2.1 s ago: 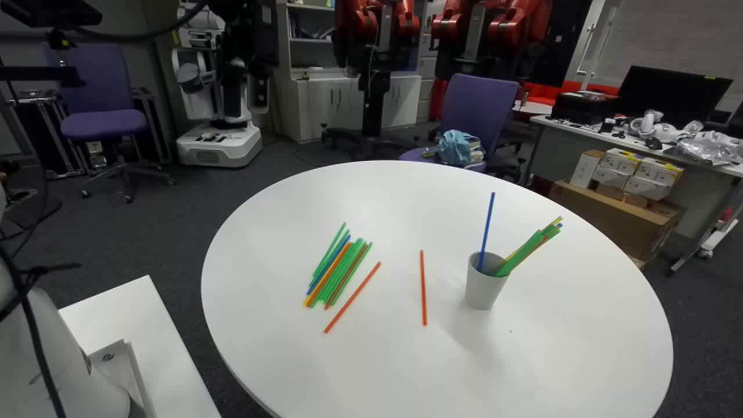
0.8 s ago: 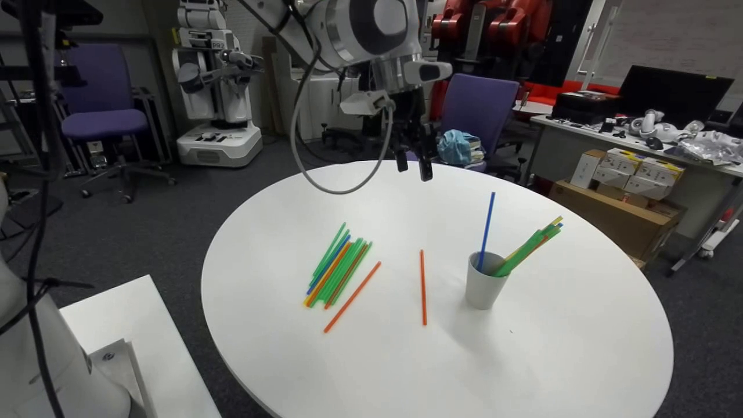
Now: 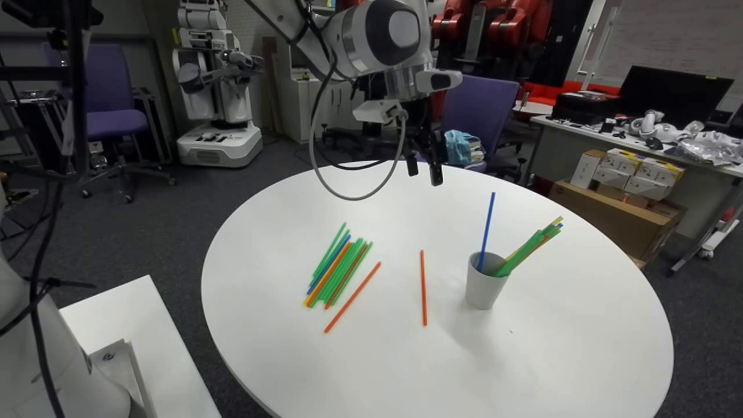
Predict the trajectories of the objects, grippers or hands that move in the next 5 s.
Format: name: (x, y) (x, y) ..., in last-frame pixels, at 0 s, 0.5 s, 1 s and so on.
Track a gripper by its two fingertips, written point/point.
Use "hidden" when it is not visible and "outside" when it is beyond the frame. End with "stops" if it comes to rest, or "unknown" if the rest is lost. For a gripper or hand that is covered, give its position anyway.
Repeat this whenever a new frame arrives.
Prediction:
blue straw: (485, 239) (485, 239) (485, 239) (485, 239) (483, 234) (476, 213) (404, 202) (382, 237) (380, 252) (388, 260) (358, 281)
gripper: (439, 185)/(416, 176) (462, 190)/(441, 181) (485, 213)/(461, 205) (507, 223)/(488, 218) (497, 213)/(493, 211) (490, 174)/(490, 174) (435, 162)/(435, 162) (408, 204)/(408, 204) (402, 219)/(402, 219) (404, 220)/(404, 220) (378, 242)/(377, 242)

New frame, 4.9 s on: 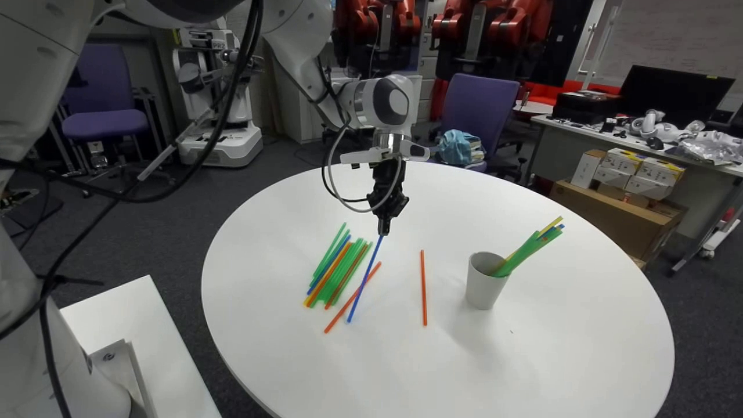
blue straw: (367, 276) (334, 293) (354, 341) (370, 360) (387, 380) stops
gripper: (385, 236)/(385, 236) (367, 253)/(362, 252) (371, 254)/(353, 248) (378, 241)/(364, 232) (406, 226)/(404, 218) (447, 226)/(454, 215) (494, 227)/(509, 213) (519, 203)/(538, 189) (520, 207)/(538, 193) (517, 210)/(535, 196) (513, 235)/(534, 224)

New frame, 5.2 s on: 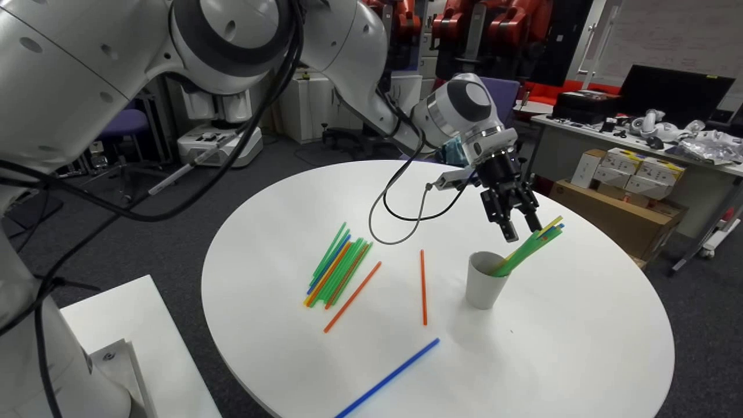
bundle of coloured straws: (520, 254) (520, 254) (519, 254) (519, 254) (518, 255) (518, 255) (516, 255) (527, 235) (542, 207) (557, 179) (557, 155)
yellow straw: (521, 248) (521, 248) (521, 248) (521, 247) (524, 248) (526, 250) (515, 245) (507, 241) (501, 238) (495, 235) (494, 235)
green straws: (515, 258) (514, 258) (513, 258) (512, 258) (509, 260) (505, 262) (504, 262) (501, 261) (498, 260) stops
gripper: (516, 241)/(538, 231) (524, 245)/(546, 235) (526, 249)/(548, 239) (527, 252)/(548, 242) (531, 257)/(552, 246) (534, 265)/(554, 256) (543, 268)/(551, 265) (551, 258)/(553, 257) (570, 226)/(571, 225) (600, 178)/(601, 177) (603, 150)/(603, 149)

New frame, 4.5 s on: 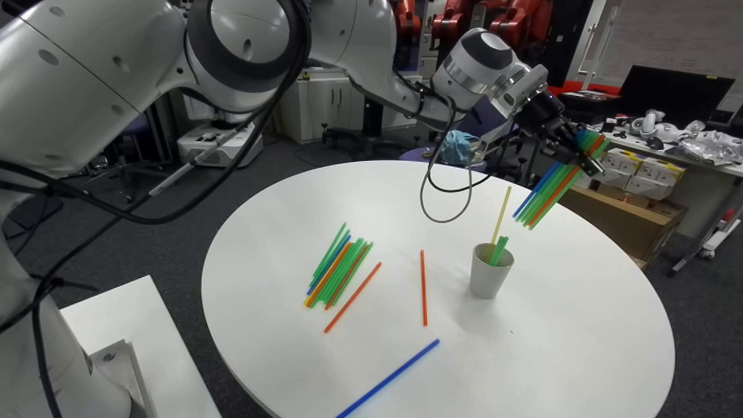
bundle of coloured straws: (558, 178) (557, 153) (531, 142) (493, 136) (436, 155) (407, 205) (393, 243) (379, 270) (362, 280) (354, 285) (352, 291)
gripper: (602, 175)/(603, 174) (602, 148)/(603, 147) (592, 103)/(592, 103) (545, 110)/(544, 110) (471, 144)/(470, 144) (438, 195)/(437, 195) (428, 237)/(426, 236) (403, 250)/(401, 250) (382, 262)/(380, 261) (380, 264)/(379, 263) (378, 271)/(376, 270)

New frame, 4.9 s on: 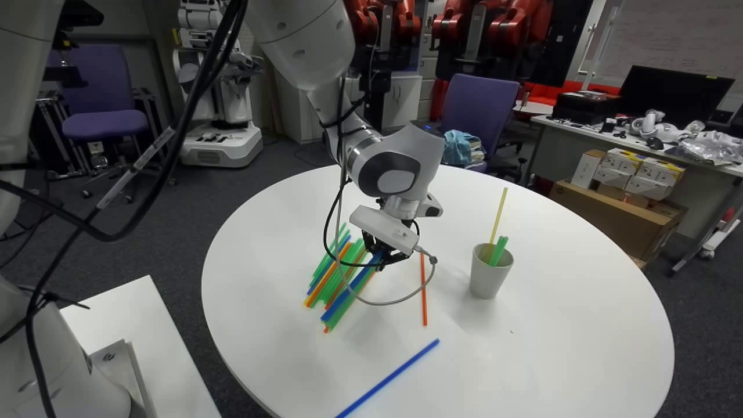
bundle of coloured straws: (353, 289) (351, 296) (348, 303) stops
gripper: (379, 270)/(377, 269) (375, 270)/(374, 269) (376, 273)/(371, 270) (377, 279)/(367, 272) (382, 280)/(365, 269) (409, 260)/(383, 239) (426, 238)/(406, 214) (424, 217)/(407, 191) (441, 201)/(422, 174) (448, 203)/(425, 179) (461, 178)/(430, 169)

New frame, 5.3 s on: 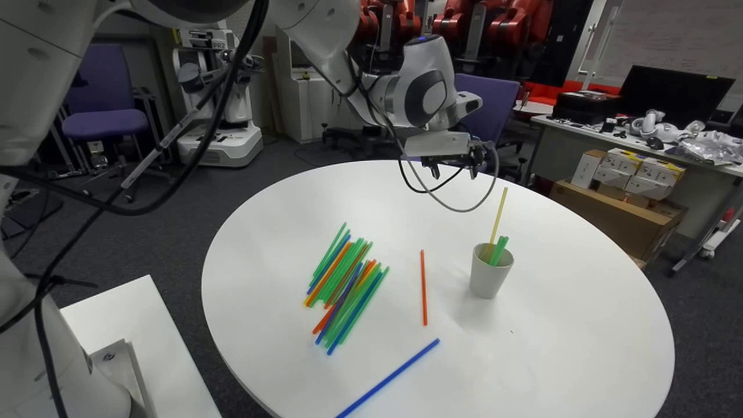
yellow straw: (493, 235) (493, 235) (493, 235) (493, 235) (493, 235) (500, 237) (502, 241) (503, 244) (500, 247) (494, 250) (488, 253)
gripper: (473, 177)/(440, 178) (496, 182)/(463, 194) (497, 185)/(469, 203) (499, 201)/(475, 220) (505, 206)/(486, 224) (521, 214)/(503, 234) (525, 206)/(506, 225) (516, 226)/(493, 244) (511, 241)/(483, 259) (498, 252)/(480, 263) (488, 258)/(487, 259)

